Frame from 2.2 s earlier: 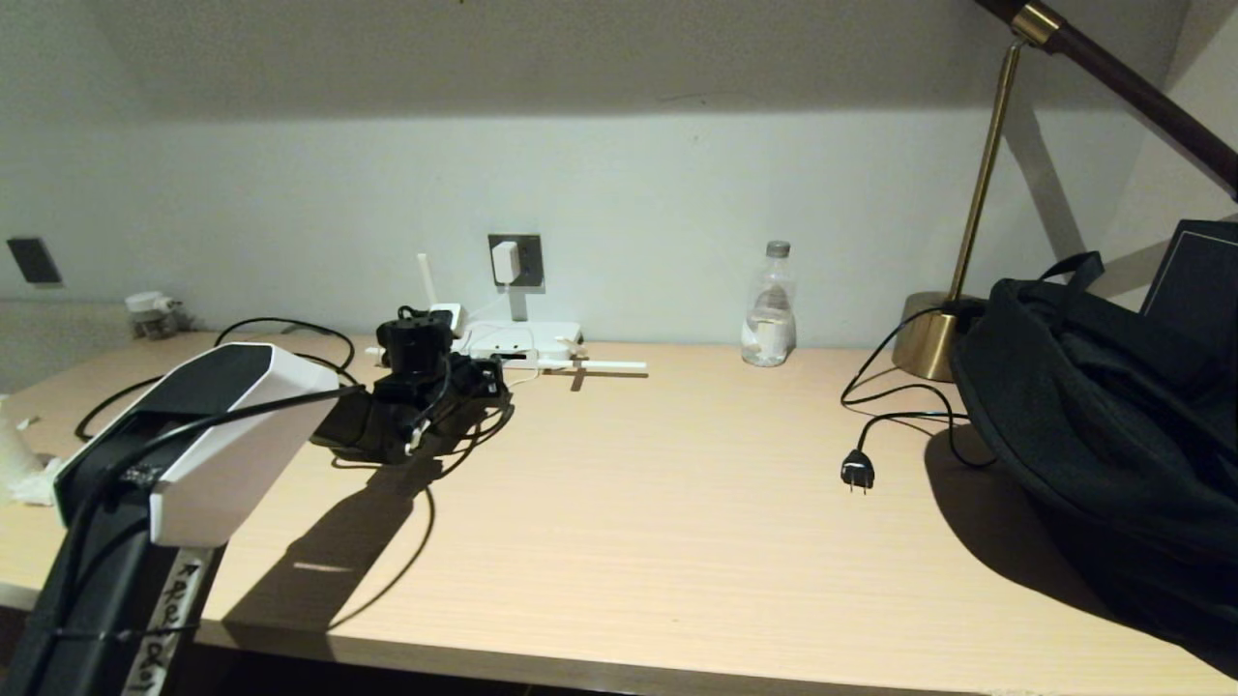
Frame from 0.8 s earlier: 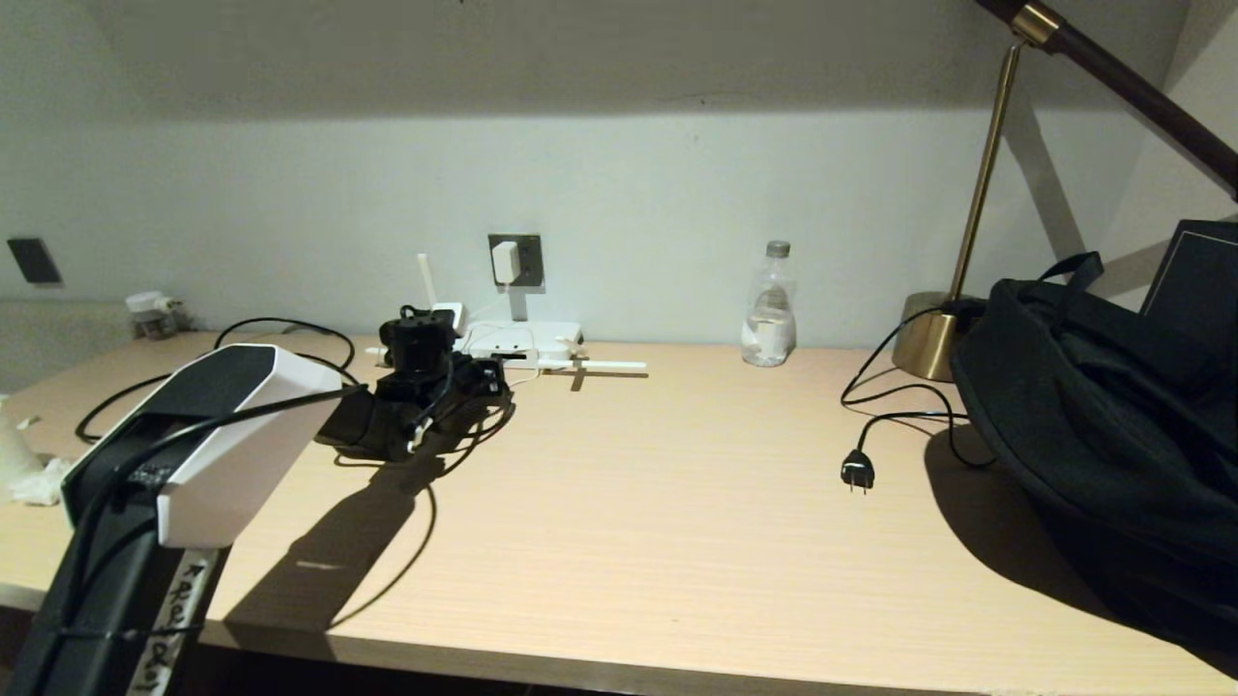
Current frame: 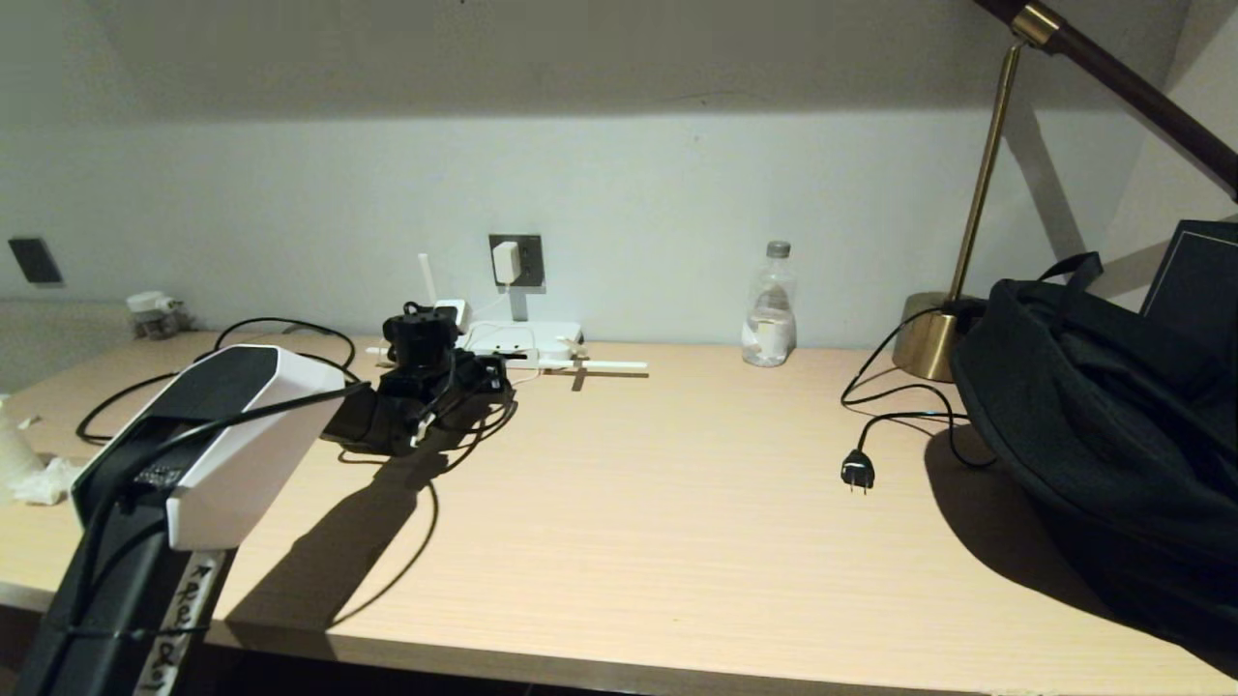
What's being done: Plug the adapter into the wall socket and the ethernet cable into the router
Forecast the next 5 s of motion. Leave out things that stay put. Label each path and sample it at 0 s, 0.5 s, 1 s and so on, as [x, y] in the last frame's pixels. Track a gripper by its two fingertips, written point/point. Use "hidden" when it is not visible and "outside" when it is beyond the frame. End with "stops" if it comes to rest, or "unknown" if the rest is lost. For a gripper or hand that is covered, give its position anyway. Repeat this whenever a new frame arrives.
robot's left gripper: [491, 353]/[495, 353] [491, 356]/[495, 356] [491, 358]/[495, 358] [491, 358]/[495, 358] [490, 354]/[493, 354] [487, 353]/[496, 353] [471, 352]/[512, 354] [460, 356]/[515, 357] [448, 346]/[512, 347] [378, 275]/[459, 274] [213, 309]/[325, 296]

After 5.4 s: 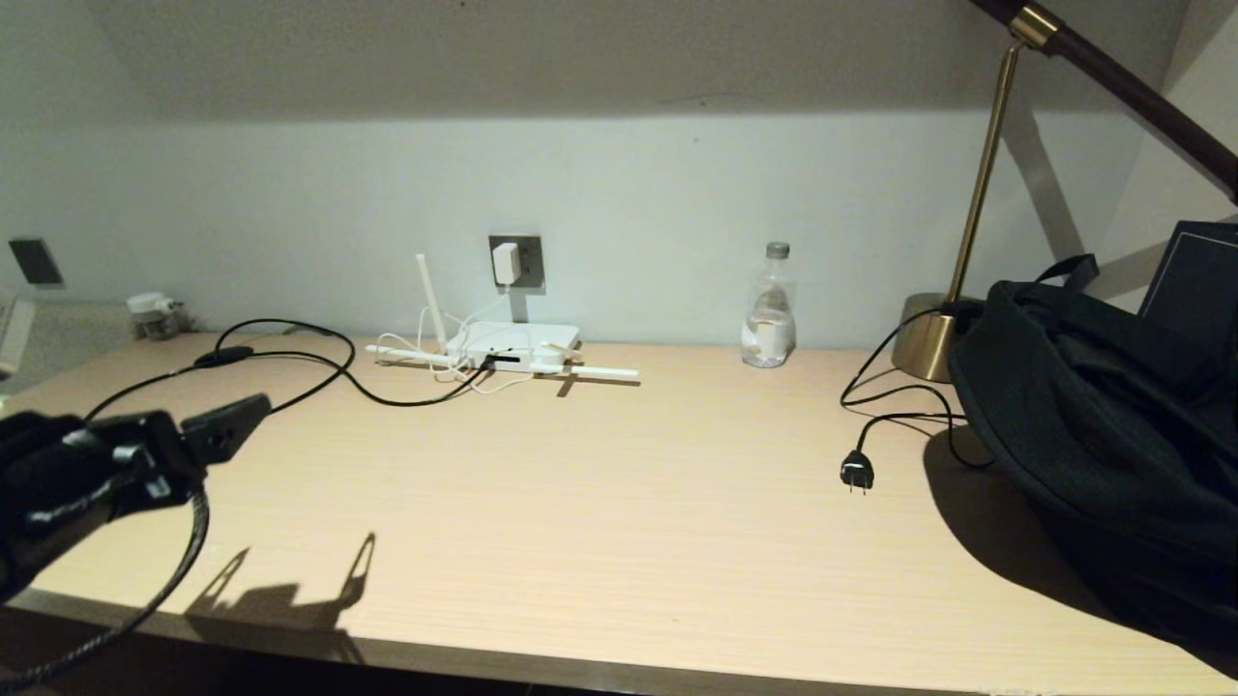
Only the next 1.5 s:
robot's left gripper: [97, 412]/[246, 391] outside/[159, 681] outside outside

